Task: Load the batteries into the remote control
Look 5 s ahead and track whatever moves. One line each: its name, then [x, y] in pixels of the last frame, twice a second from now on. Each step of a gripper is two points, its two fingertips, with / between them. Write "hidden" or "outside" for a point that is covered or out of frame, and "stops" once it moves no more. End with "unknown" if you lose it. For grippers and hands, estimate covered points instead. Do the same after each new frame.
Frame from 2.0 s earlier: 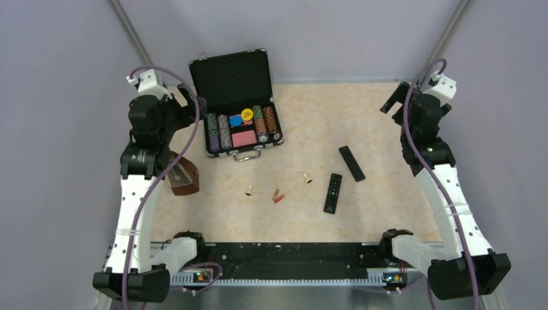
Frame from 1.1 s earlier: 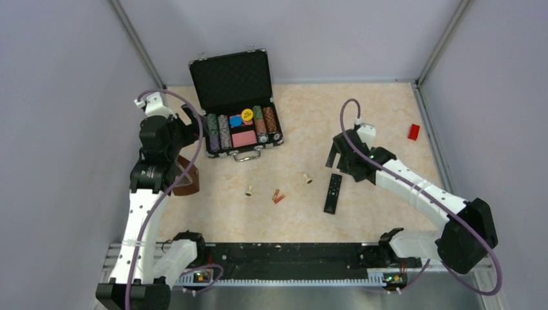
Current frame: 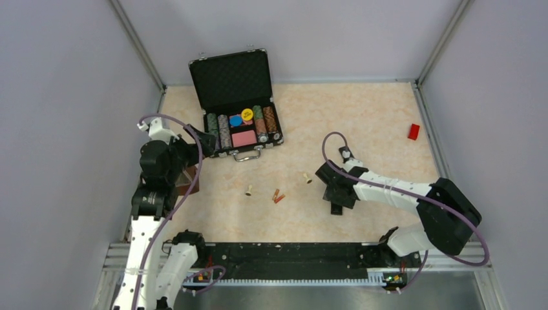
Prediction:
black remote control: [337, 194] [330, 186] [284, 156] [267, 147] [265, 147] [264, 148] [263, 147] [256, 144] [255, 145] [253, 140] [250, 123]
robot's left gripper: [195, 145]/[215, 135] [216, 143]/[233, 135] [229, 126]/[242, 122] [257, 123]/[265, 122] [264, 122]/[268, 118] [266, 127]/[269, 123] [264, 130]/[268, 126] [250, 133]/[258, 127] [248, 139]/[256, 132] [241, 134]/[257, 124] [257, 122]/[264, 117]
robot's right gripper: [331, 199]/[344, 203] [326, 192]/[335, 193] [285, 164]/[291, 164] [265, 149]/[267, 151] [264, 151]/[266, 154] [263, 148]/[264, 152] [263, 144]/[270, 151] [254, 146]/[270, 141] [253, 157]/[261, 153] [253, 155]/[256, 154] [246, 138]/[247, 138]

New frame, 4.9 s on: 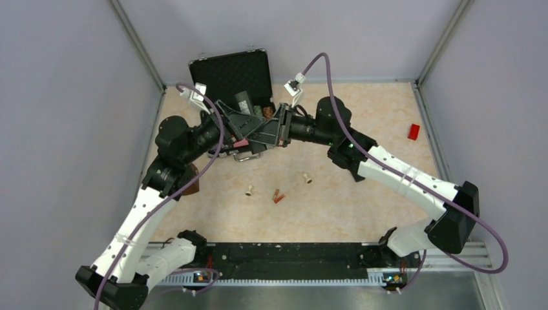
black remote control: [250, 122] [250, 130] [251, 134] [251, 133] [245, 127] [245, 130] [245, 134] [247, 138] [247, 139] [245, 133] [243, 133]
black battery cover: [257, 143] [259, 152] [260, 154] [259, 153] [259, 142] [259, 144] [259, 147] [260, 151] [260, 152] [260, 146] [259, 145]
robot's left gripper: [255, 123]/[264, 117] [260, 121]/[262, 120] [261, 120]/[262, 119] [261, 119]/[262, 118] [252, 110]/[251, 109] [248, 111]/[247, 109] [248, 116]/[248, 114] [253, 123]/[253, 121] [253, 125]/[253, 123] [247, 117]/[247, 115] [247, 120]/[248, 118]
robot's right gripper: [247, 137]/[248, 137] [248, 144]/[249, 144] [251, 148]/[251, 148] [248, 142]/[250, 144] [255, 125]/[260, 131] [247, 129]/[253, 134] [250, 135]/[252, 137] [257, 142]/[257, 143] [257, 145]/[258, 147] [257, 150]/[260, 154] [257, 146]/[262, 152]

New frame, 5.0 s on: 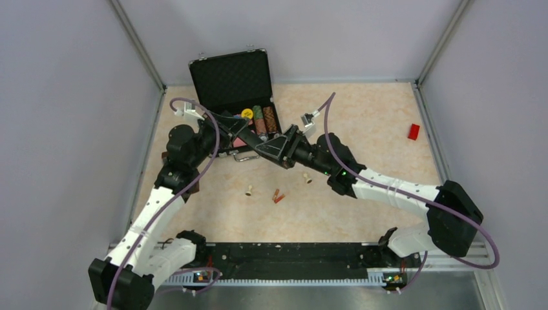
black remote control: [243, 133] [242, 135] [241, 136] [238, 142] [238, 150] [239, 152] [239, 152] [236, 149] [231, 150] [229, 150] [212, 148]
black battery cover: [259, 146] [255, 149] [253, 149] [267, 147] [286, 161] [291, 175] [290, 177] [289, 178] hidden hidden [289, 178]
robot's left gripper: [247, 121]/[249, 119] [247, 124]/[249, 122] [245, 124]/[247, 123] [242, 134]/[245, 132] [240, 138]/[243, 137] [245, 141]/[248, 140] [252, 141]/[255, 141] [240, 136]/[243, 136] [235, 135]/[238, 135] [233, 135]/[237, 135] [214, 135]/[217, 134]
robot's right gripper: [256, 146]/[262, 153] [257, 150]/[259, 154] [259, 153]/[260, 155] [276, 136]/[277, 137] [292, 165]/[294, 166] [294, 174]/[296, 175] [293, 176]/[302, 181] [282, 186]/[290, 189] [274, 185]/[282, 187] [275, 190]/[281, 191] [274, 190]/[278, 191]

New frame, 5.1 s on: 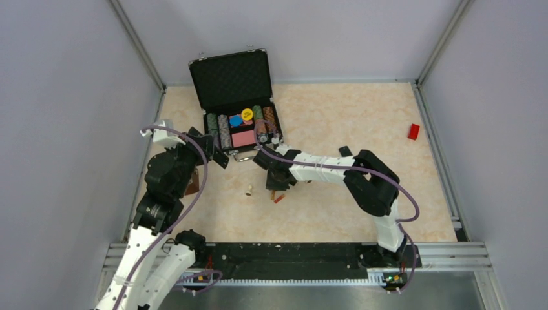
black remote control: [208, 147] [208, 153] [216, 155] [247, 145] [255, 137] stops
orange battery: [273, 194] [273, 192] [279, 182] [292, 146] [271, 146] [262, 151] stops
robot's left gripper: [209, 135]/[213, 134] [203, 140]/[206, 139] [218, 145]/[221, 144] [258, 133]/[259, 132] [263, 122]/[264, 121] stops
robot's right gripper: [271, 189]/[276, 189] [273, 189]/[273, 189] [279, 178]/[279, 178] [294, 133]/[295, 132] [267, 135]/[267, 135] [257, 141]/[257, 141] [257, 139]/[257, 139] [255, 142]/[256, 142] [256, 144]/[257, 143] [256, 148]/[259, 145] [257, 147]/[262, 143]

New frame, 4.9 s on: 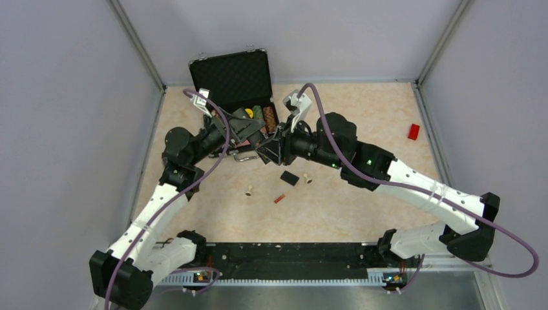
robot's right gripper: [257, 147]/[261, 143] [259, 145]/[269, 138] [261, 144]/[282, 143] [254, 147]/[269, 155] [253, 139]/[264, 150] [252, 142]/[260, 150] [254, 144]/[259, 151] [255, 144]/[259, 150] [256, 143]/[259, 148] [257, 143]/[261, 148] [262, 142]/[273, 151]

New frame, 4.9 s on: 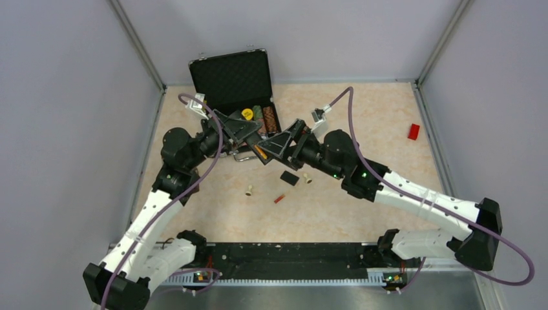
black remote control: [251, 138] [250, 151] [235, 155] [221, 160] [217, 162] [217, 162] [217, 163] [233, 162] [255, 151] [266, 150] [270, 150]
orange battery: [261, 152] [257, 162] [243, 166] [229, 171] [225, 173] [224, 173] [226, 174] [240, 171] [260, 164] [271, 164] [275, 164]
red-orange battery: [279, 199] [279, 199] [279, 199] [279, 199] [279, 199] [279, 199] [277, 198] [270, 174] [286, 164] stops
robot's left gripper: [260, 124]/[260, 122] [256, 137]/[258, 135] [237, 142]/[240, 141] [219, 148]/[222, 146] [216, 150]/[220, 148] [216, 150]/[219, 148] [217, 150]/[221, 148] [236, 147]/[239, 146] [267, 139]/[268, 138] [279, 138]/[281, 138] [283, 138]/[284, 138]
robot's right gripper: [259, 143]/[270, 152] [288, 148]/[300, 154] [285, 190]/[295, 193] [275, 195]/[282, 198] [276, 198]/[281, 201] [277, 199]/[279, 200] [278, 198]/[279, 199] [270, 177]/[271, 176] [287, 166]/[288, 165] stops

